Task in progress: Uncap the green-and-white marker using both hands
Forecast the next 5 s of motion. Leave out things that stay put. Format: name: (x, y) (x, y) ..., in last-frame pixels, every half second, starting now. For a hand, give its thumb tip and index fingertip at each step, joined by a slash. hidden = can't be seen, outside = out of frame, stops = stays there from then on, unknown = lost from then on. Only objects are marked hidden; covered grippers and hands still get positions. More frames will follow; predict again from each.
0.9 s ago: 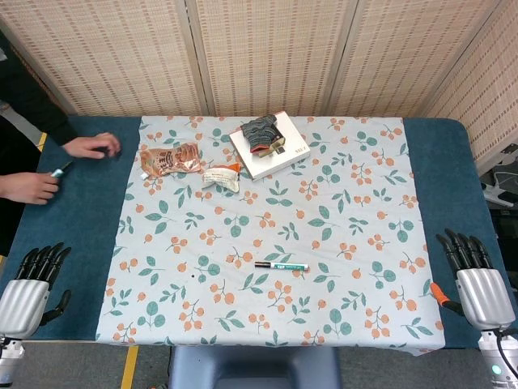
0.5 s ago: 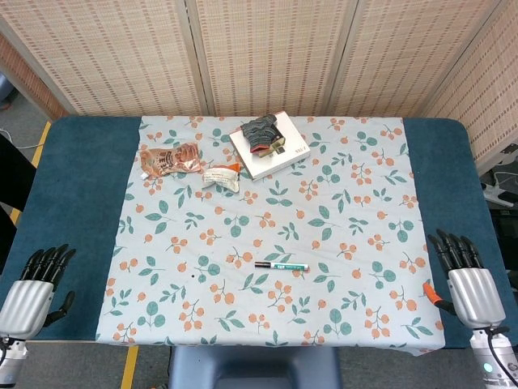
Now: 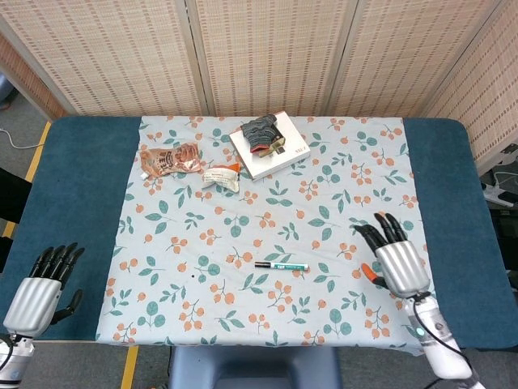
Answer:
green-and-white marker: (284, 266) (284, 266) (284, 266) (285, 268) (287, 270) (281, 264) (267, 261) (254, 260) (249, 259) stops
black marker cap: (262, 264) (262, 264) (262, 264) (264, 266) (266, 269) (259, 263) (244, 260) (231, 258) (225, 257) stops
left robot hand: (79, 290)/(83, 249) (77, 292)/(80, 249) (76, 292)/(79, 249) (77, 291)/(80, 249) (77, 290)/(80, 248) (101, 281)/(105, 240) (161, 268)/(167, 239) (207, 262)/(214, 242) (218, 266)/(224, 249) (222, 266)/(226, 254) (223, 265)/(226, 256)
right robot hand: (363, 265)/(355, 226) (296, 264)/(285, 237) (290, 273)/(280, 251) (290, 274)/(281, 254) (291, 274)/(283, 256) (287, 267)/(279, 249) (272, 265)/(266, 248) (259, 264)/(254, 247) (253, 263)/(248, 246) stops

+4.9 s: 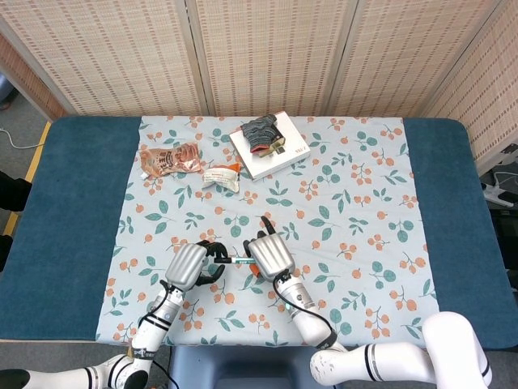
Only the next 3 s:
green-and-white marker: (246, 260) (245, 259) (244, 257) (249, 260) (264, 263) (272, 252) (274, 250)
black marker cap: (223, 260) (222, 257) (221, 253) (220, 254) (213, 277) (212, 282) (212, 282)
left robot hand: (223, 266)/(227, 256) (223, 261)/(224, 254) (222, 257)/(222, 250) (219, 257)/(223, 252) (202, 257)/(207, 253) (187, 258)/(190, 226) (127, 271)/(125, 229)
right robot hand: (251, 264)/(245, 247) (249, 263)/(245, 246) (248, 262)/(244, 245) (253, 264)/(248, 247) (269, 267)/(262, 249) (280, 274)/(263, 242) (352, 277)/(339, 235)

